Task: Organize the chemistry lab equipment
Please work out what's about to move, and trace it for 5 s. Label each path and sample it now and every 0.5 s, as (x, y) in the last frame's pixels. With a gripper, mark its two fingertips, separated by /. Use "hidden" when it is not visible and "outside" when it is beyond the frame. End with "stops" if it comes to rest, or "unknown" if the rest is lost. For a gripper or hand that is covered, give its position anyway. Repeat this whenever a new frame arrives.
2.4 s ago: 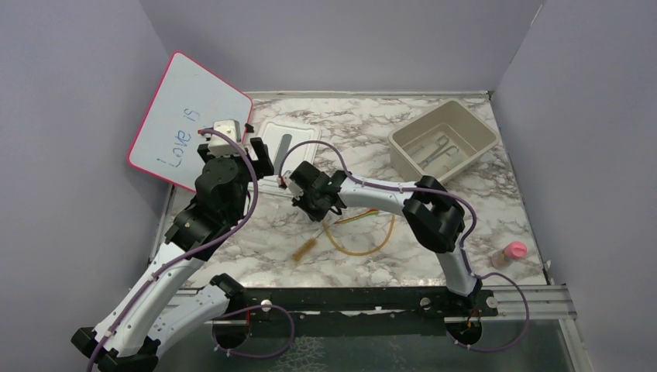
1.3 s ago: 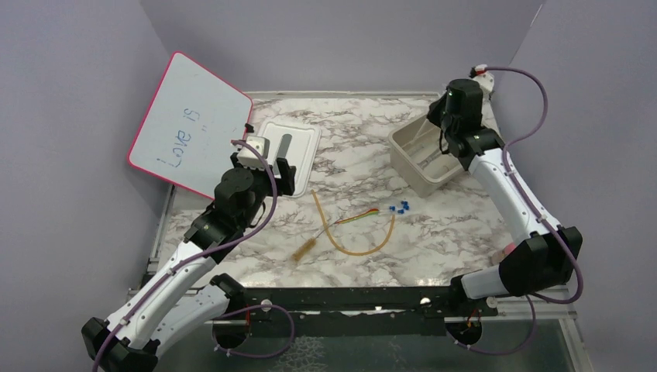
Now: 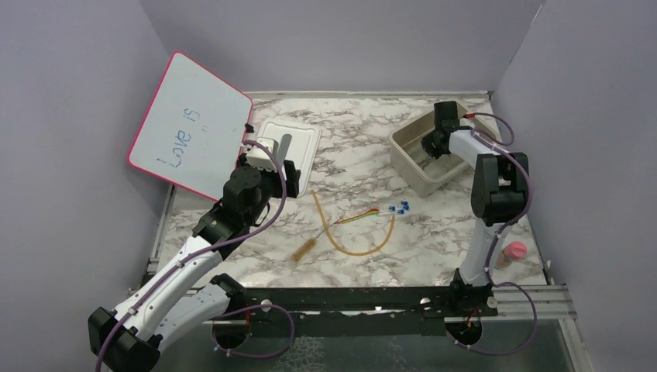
test tube brush with tan bristles: (317, 237) (317, 237) (317, 237) (317, 237) (317, 237) (316, 235) (329, 206) (354, 186) (363, 182) (364, 180) (390, 158)
robot's left gripper: (272, 165)/(299, 170) (272, 165)/(299, 170) (286, 174)/(310, 181) (313, 212)/(324, 217) (315, 229)/(324, 233) (322, 233)/(322, 233) (335, 199)/(335, 199) (363, 173)/(363, 173) (369, 172)/(369, 172) (369, 173)/(369, 173) (334, 155)/(354, 164)
robot's right gripper: (426, 148)/(427, 150) (425, 142)/(430, 150) (424, 125)/(435, 133) (403, 160)/(413, 165) (396, 167)/(405, 172) (396, 166)/(405, 170) (392, 173)/(399, 178) (372, 168)/(380, 172) (366, 161)/(370, 163) (367, 160)/(367, 160) (384, 125)/(384, 125)

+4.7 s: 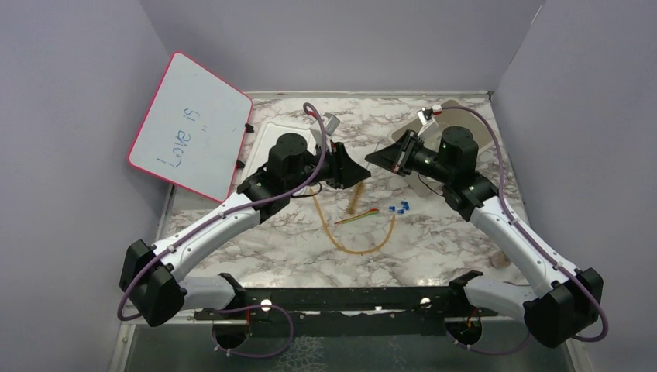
test tube brush with tan bristles: (364, 179) (403, 147) (434, 124) (434, 136) (434, 147) stops
robot's left gripper: (365, 170)/(371, 173) (317, 153)/(340, 163) (304, 164)/(329, 175) (306, 168)/(330, 179) (306, 170)/(330, 181) (306, 171)/(330, 181) (284, 161)/(311, 166) stops
robot's right gripper: (368, 157)/(368, 157) (404, 107)/(404, 107) (451, 107)/(451, 107) (434, 127)/(434, 127) (431, 129)/(437, 137) (420, 112)/(429, 117) (354, 180)/(370, 173) (352, 220)/(360, 209) (348, 219)/(352, 210) (353, 220)/(357, 211) (357, 221)/(359, 217)

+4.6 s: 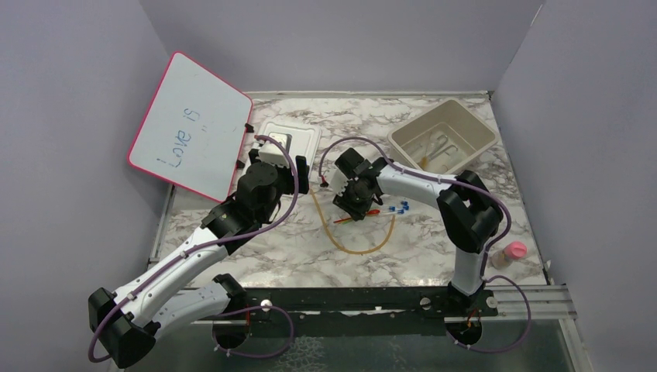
multicoloured plastic spatula set: (357, 217) (357, 219) (352, 211) (366, 186) (417, 145) (444, 128) (432, 150) stops
robot's left gripper: (280, 161)/(308, 166) (280, 162)/(308, 166) (280, 162)/(308, 166) (278, 161)/(306, 165) (279, 161)/(307, 166) (283, 165)/(311, 171) (284, 167)/(311, 173) (286, 169)/(313, 175) (295, 184)/(319, 189) (274, 174)/(301, 174) (261, 172)/(288, 170)
robot's right gripper: (355, 219)/(358, 211) (358, 222)/(359, 219) (353, 218)/(353, 217) (349, 180)/(349, 180) (396, 123)/(397, 123) (446, 127)/(446, 127) (430, 149)/(431, 150) (429, 140)/(435, 146) (397, 140)/(406, 142) (341, 219)/(351, 214) (336, 253)/(343, 247)

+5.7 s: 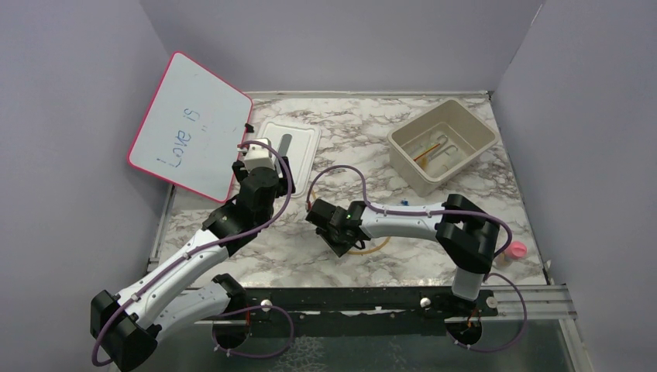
amber rubber tubing: (351, 232) (350, 233) (348, 235) (356, 189) (401, 126) (431, 131) (424, 144) stops
robot's left gripper: (258, 172)/(286, 169) (257, 172)/(285, 169) (256, 171)/(284, 168) (252, 170)/(280, 166) (254, 171)/(282, 167) (256, 172)/(284, 169) (256, 172)/(284, 169) (259, 171)/(286, 169) (268, 171)/(296, 171) (271, 175)/(298, 175) (272, 176)/(299, 176)
robot's right gripper: (339, 250)/(344, 245) (338, 251)/(342, 248) (336, 250)/(336, 250) (332, 192)/(332, 192) (403, 87)/(403, 87) (426, 120)/(426, 120) (415, 144)/(418, 145) (413, 131)/(423, 134) (377, 163)/(387, 163) (396, 206)/(406, 208) (390, 206)/(401, 210)

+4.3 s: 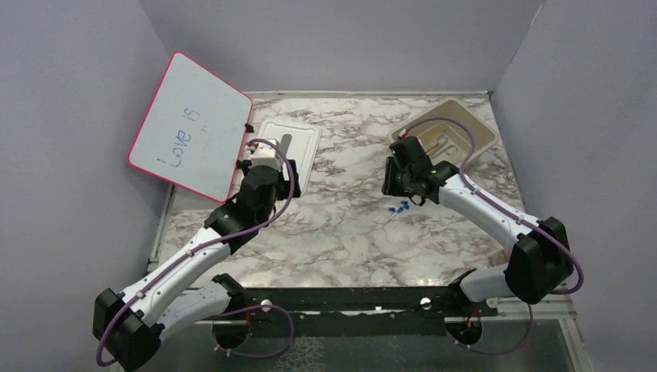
blue-capped test tube: (391, 217) (391, 217) (391, 217) hidden hidden (394, 213) (389, 202) (367, 193) (347, 195) (343, 199) (341, 200)
robot's left gripper: (270, 174)/(297, 174) (272, 176)/(299, 176) (273, 176)/(299, 176) (272, 176)/(299, 176) (272, 176)/(299, 176) (273, 176)/(299, 177) (286, 179)/(311, 180) (327, 180)/(346, 179) (343, 186)/(351, 184) (340, 192)/(345, 191) (338, 196)/(344, 195)
robot's right gripper: (385, 189)/(394, 190) (393, 208)/(404, 212) (393, 205)/(400, 208) (387, 208)/(398, 211) (387, 216)/(397, 219) (393, 218)/(397, 220) (398, 213)/(400, 214) (359, 195)/(361, 195) (345, 201)/(346, 199) (342, 204)/(343, 202) (340, 203)/(341, 201)

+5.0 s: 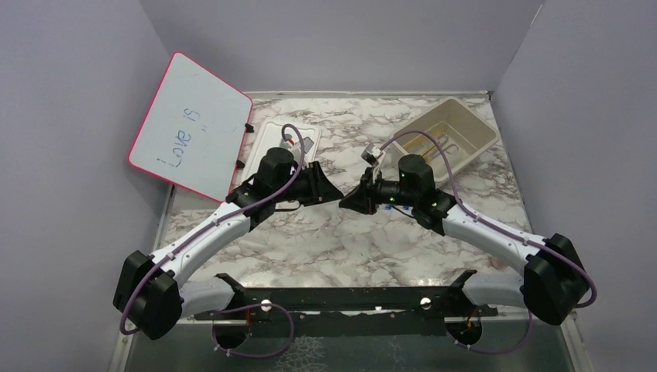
robot's left gripper: (338, 196)/(344, 195) (339, 195)/(341, 195) (307, 180)/(310, 179) (264, 184)/(267, 183) (263, 193)/(266, 192) (270, 193)/(273, 192) (267, 194)/(270, 193) (267, 193)/(270, 192) (277, 196)/(280, 195) (295, 198)/(298, 198) (293, 196)/(296, 196)
robot's right gripper: (340, 203)/(341, 201) (339, 204)/(340, 202) (336, 198)/(343, 192) (325, 200)/(334, 200) (330, 207)/(338, 208) (334, 206)/(343, 206) (336, 207)/(345, 208) (337, 206)/(346, 207) (338, 205)/(346, 206) (343, 208)/(352, 209) (347, 209)/(355, 210)

